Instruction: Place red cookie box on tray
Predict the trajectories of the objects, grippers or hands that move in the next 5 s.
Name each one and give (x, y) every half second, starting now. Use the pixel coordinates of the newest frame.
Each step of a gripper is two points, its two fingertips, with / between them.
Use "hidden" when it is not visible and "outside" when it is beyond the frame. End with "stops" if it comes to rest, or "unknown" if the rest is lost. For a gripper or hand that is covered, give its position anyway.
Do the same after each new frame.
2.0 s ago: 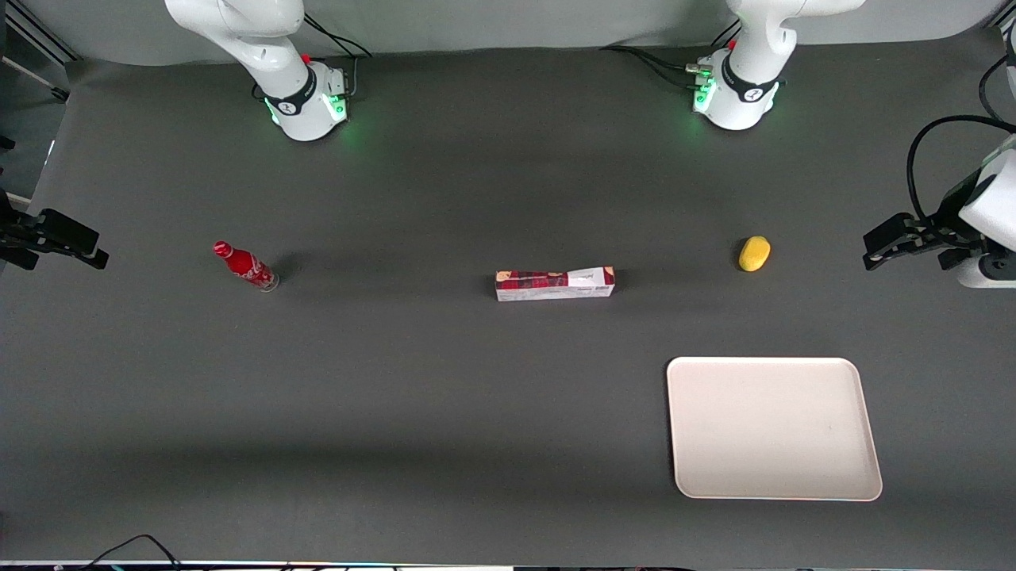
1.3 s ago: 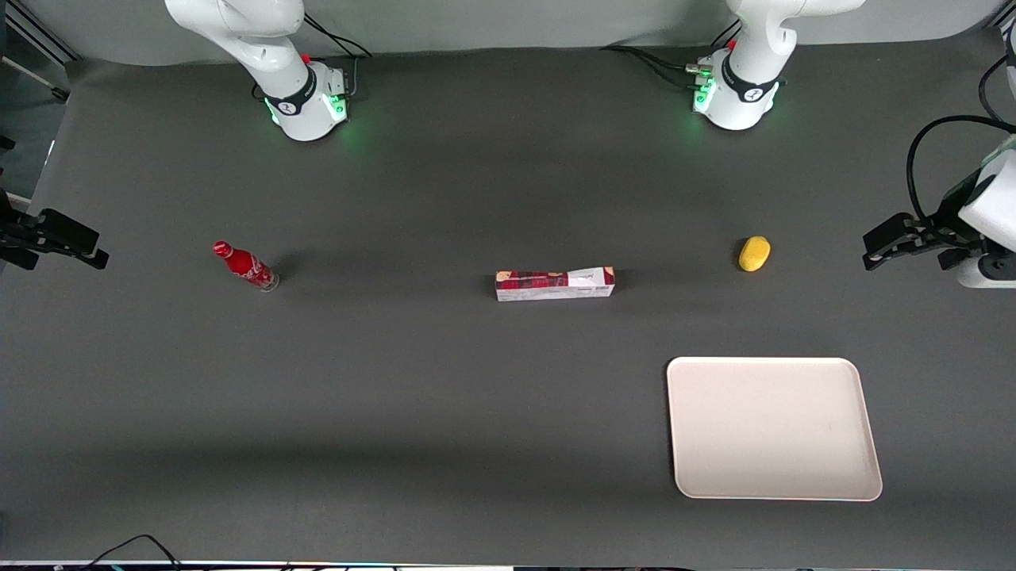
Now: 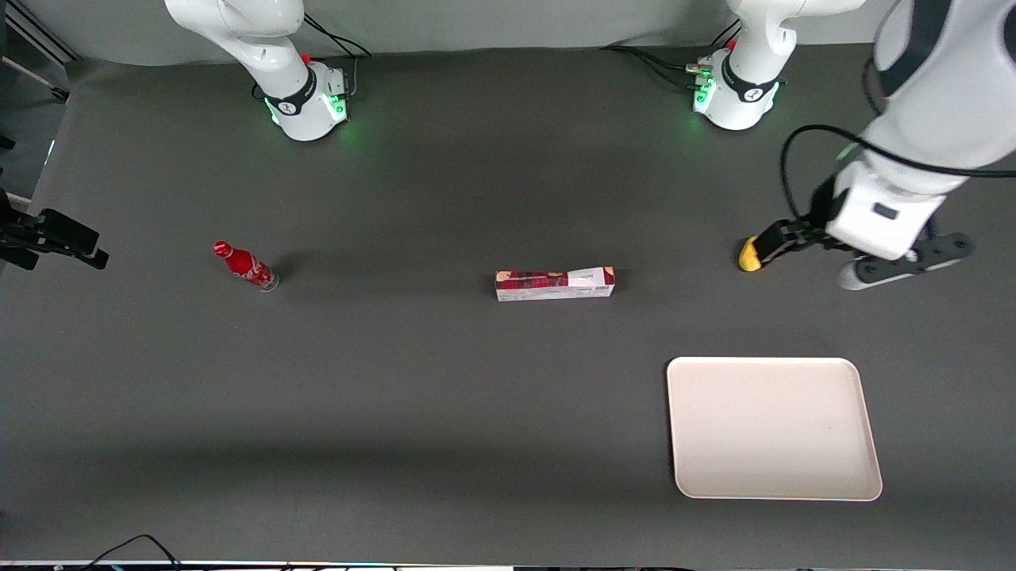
red cookie box: (556, 284) (556, 284) (556, 284) (556, 284) (556, 284) (556, 284) (556, 284) (557, 284) (563, 289) (584, 262) (623, 238)
gripper: (763, 262)/(821, 246) (650, 287)/(687, 249) (599, 303)/(616, 258) (576, 292)/(585, 247) (554, 291)/(560, 249) (561, 301)/(565, 260) (558, 302)/(560, 263) (560, 292)/(560, 283) (568, 296)/(569, 292) (594, 283)/(595, 279) (613, 225)/(615, 220)

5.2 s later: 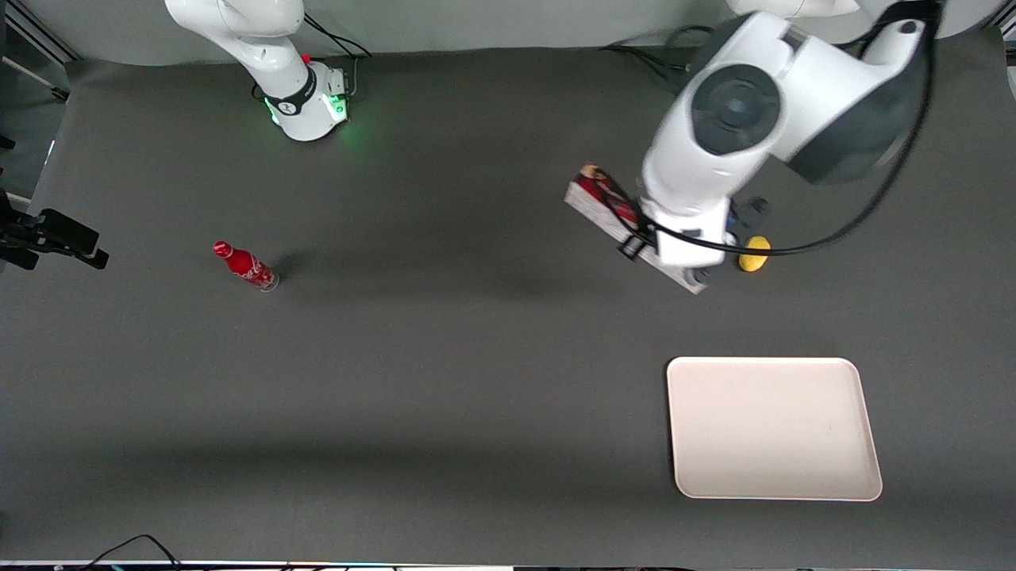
red cookie box: (640, 230) (809, 293) (833, 338) (844, 380) (850, 409) (847, 413) stops
gripper: (641, 239)/(644, 235) (809, 303)/(814, 301) (868, 371)/(874, 371) (836, 401)/(841, 401) (844, 412)/(849, 412) (838, 419)/(843, 419) (828, 419)/(850, 420) (819, 419)/(866, 420) (849, 414)/(903, 416) (853, 320)/(915, 313) (872, 226)/(939, 217)

